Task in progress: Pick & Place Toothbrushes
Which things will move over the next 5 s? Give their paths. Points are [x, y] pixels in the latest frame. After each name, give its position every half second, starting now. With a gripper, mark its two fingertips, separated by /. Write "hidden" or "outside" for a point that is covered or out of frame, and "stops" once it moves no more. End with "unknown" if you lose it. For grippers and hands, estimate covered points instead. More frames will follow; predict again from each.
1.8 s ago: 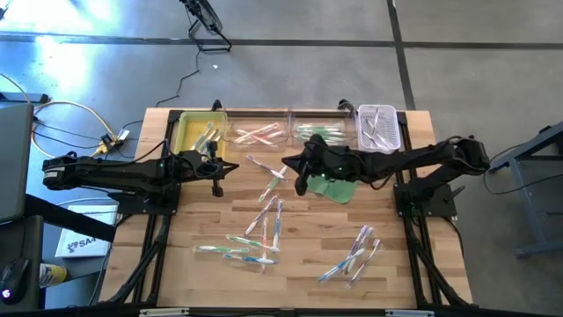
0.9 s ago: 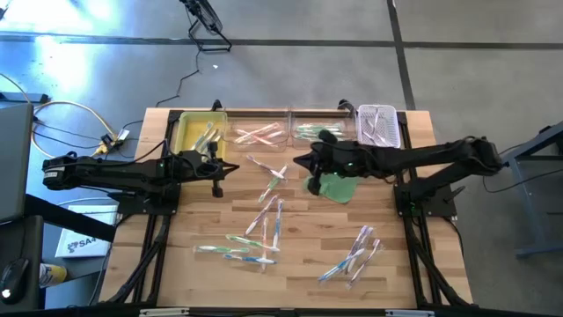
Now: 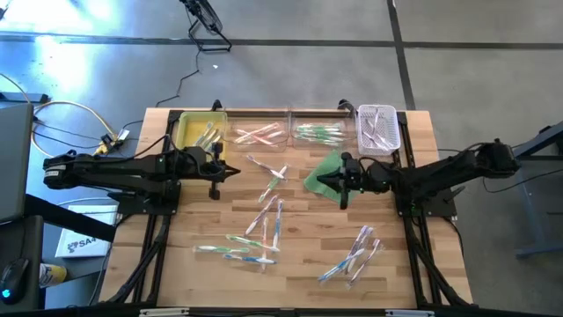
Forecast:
purple and white toothbrush: [266, 167] [266, 167] [266, 167] [266, 167] [266, 167] [266, 167] [265, 173] [263, 183] [267, 179] stops
robot's left gripper: [240, 171]/[240, 171] [247, 174]/[247, 174] [259, 160]/[259, 160] [264, 162]/[264, 162] [263, 161]/[263, 161] [260, 158]/[260, 158] [257, 161]/[257, 161] [259, 176]/[259, 176] [260, 162]/[260, 162] [239, 182]/[239, 182] [247, 182]/[247, 182]
robot's right gripper: [317, 177]/[317, 177] [317, 180]/[317, 180] [317, 183]/[317, 183] [317, 183]/[317, 183] [317, 183]/[317, 183] [317, 183]/[317, 183] [317, 183]/[317, 183] [317, 183]/[317, 183] [317, 184]/[317, 184] [317, 187]/[317, 187] [317, 189]/[317, 189]

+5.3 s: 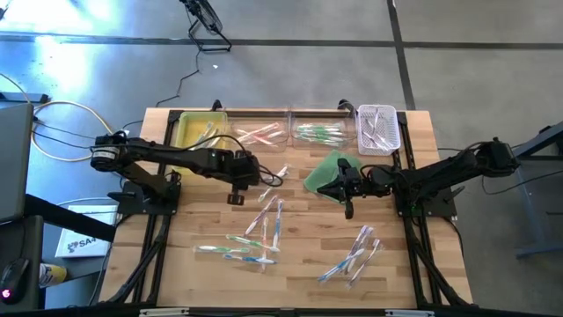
purple and white toothbrush: [267, 179] [267, 179] [267, 179] [267, 179] [267, 179] [267, 180] [267, 181] [272, 179] [281, 176] [290, 172] [307, 160]
robot's left gripper: [250, 180]/[250, 182] [250, 176]/[250, 186] [250, 177]/[250, 184] [249, 179]/[249, 186] [251, 180]/[250, 187] [248, 183]/[248, 190] [248, 185]/[248, 188] [248, 187]/[248, 187] [255, 184]/[255, 184] [268, 174]/[268, 174] [293, 153]/[293, 153]
robot's right gripper: [317, 189]/[317, 189] [317, 189]/[317, 189] [317, 189]/[317, 189] [317, 189]/[317, 189] [317, 189]/[317, 189] [317, 189]/[317, 189] [317, 189]/[317, 189] [317, 190]/[317, 189] [317, 191]/[317, 191] [319, 198]/[319, 198] [329, 206]/[329, 206]

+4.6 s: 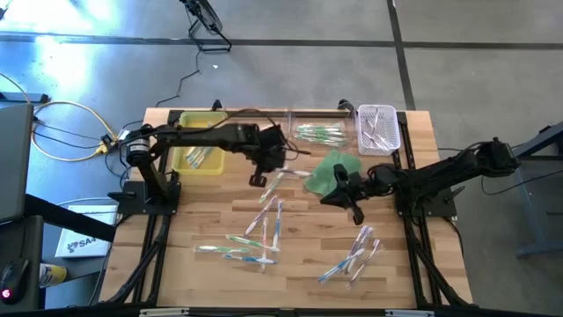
purple and white toothbrush: [292, 172] [310, 157] [318, 151] [318, 151] [322, 155] [323, 156] [335, 149] [349, 141] hidden hidden hidden
robot's left gripper: [274, 170]/[274, 170] [297, 150]/[297, 150] [304, 151]/[304, 151] [304, 151]/[304, 151] [302, 152]/[302, 152] [302, 152]/[302, 152] [307, 144]/[302, 155] [279, 107]/[277, 118] [269, 114]/[266, 124] stops
robot's right gripper: [320, 201]/[320, 201] [331, 204]/[331, 204] [331, 161]/[331, 159] [318, 158]/[321, 145] [318, 157]/[320, 150] [319, 159]/[320, 155] [317, 157]/[318, 154] [336, 135]/[338, 133] [360, 113]/[363, 112] [370, 113]/[372, 113] [366, 118]/[368, 118]

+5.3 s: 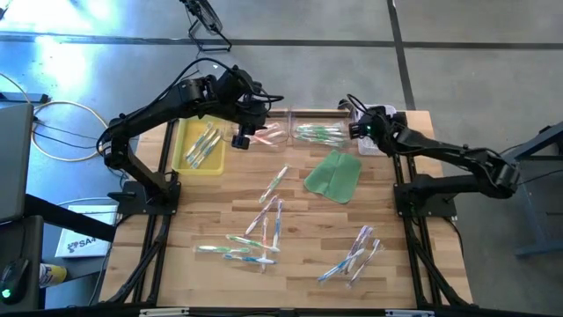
robot's left gripper: [269, 118]/[266, 128] [268, 118]/[266, 128] [269, 118]/[267, 127] [276, 131]/[276, 132] [266, 144]/[266, 144] [249, 165]/[249, 165] [248, 174]/[248, 174] [248, 174]/[248, 174] [251, 172]/[251, 172] [256, 178]/[256, 178] [256, 180]/[256, 180]
robot's right gripper: [364, 118]/[374, 116] [360, 114]/[369, 112] [340, 122]/[342, 120] [331, 138]/[331, 138] [326, 148]/[326, 148] [321, 169]/[321, 169] [315, 186]/[315, 186] stops

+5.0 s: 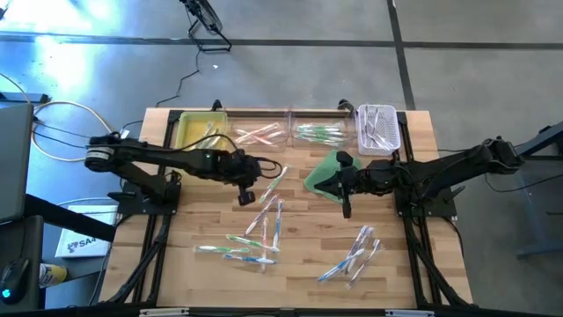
green and white toothbrush: [274, 183] [274, 183] [274, 183] [274, 183] [274, 183] [274, 183] [274, 183] [276, 183] [286, 177] [293, 151] [291, 137]
robot's left gripper: [256, 180]/[256, 180] [268, 187]/[268, 187] [267, 182]/[268, 186] [266, 179]/[269, 187] [268, 183]/[272, 192] [266, 186]/[269, 194] [267, 188]/[269, 192] [271, 186]/[271, 186] [280, 178]/[280, 178] [287, 145]/[287, 145] [280, 137]/[280, 137]
robot's right gripper: [315, 186]/[315, 186] [315, 187]/[315, 187] [316, 188]/[316, 188] [316, 188]/[316, 188] [316, 189]/[316, 189] [316, 189]/[316, 189] [316, 189]/[316, 189] [316, 189]/[316, 189] [320, 185]/[320, 185] [326, 187]/[326, 187] [315, 176]/[315, 175]

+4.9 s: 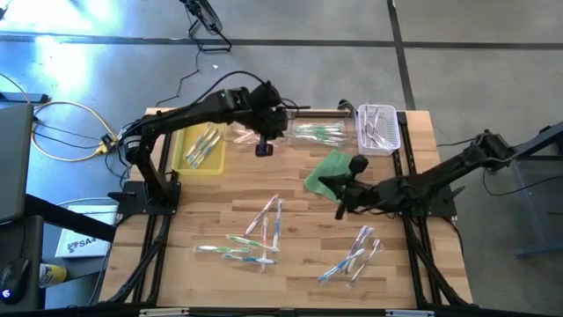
green and white toothbrush: [292, 137] [288, 139] [287, 142] [287, 144] [288, 146] [288, 148] [287, 156] stops
robot's left gripper: [282, 137]/[282, 137] [279, 140]/[279, 140] [279, 144]/[279, 144] [279, 146]/[279, 146] [279, 147]/[279, 147] [277, 149]/[277, 149] [279, 158]/[279, 158] [279, 157]/[279, 157] [280, 155]/[280, 155] stops
robot's right gripper: [320, 178]/[320, 178] [305, 165]/[308, 160] [298, 152]/[301, 146] [299, 147]/[301, 144] [302, 144]/[302, 144] [299, 154]/[301, 150] [297, 149]/[300, 143] [298, 150]/[298, 150] [300, 148]/[301, 147] [301, 153]/[304, 147] [301, 155]/[303, 150]

